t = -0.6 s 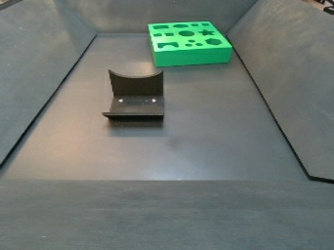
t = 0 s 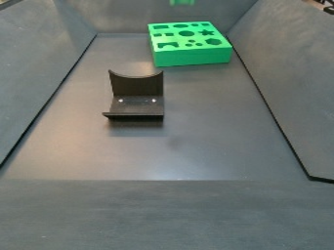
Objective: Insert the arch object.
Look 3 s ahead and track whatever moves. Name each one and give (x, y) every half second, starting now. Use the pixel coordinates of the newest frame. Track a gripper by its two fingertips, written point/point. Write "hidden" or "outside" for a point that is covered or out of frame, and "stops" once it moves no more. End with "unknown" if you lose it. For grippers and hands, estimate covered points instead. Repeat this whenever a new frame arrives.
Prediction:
green arch peg: (182, 0) (170, 12) (165, 24) (171, 27) (173, 32) (173, 40) (173, 44)
robot gripper: outside (154, 6)/(181, 5) (152, 16)/(177, 15) (158, 20)/(183, 18) (161, 26)/(185, 25) (161, 34)/(185, 33) (161, 39)/(185, 38)

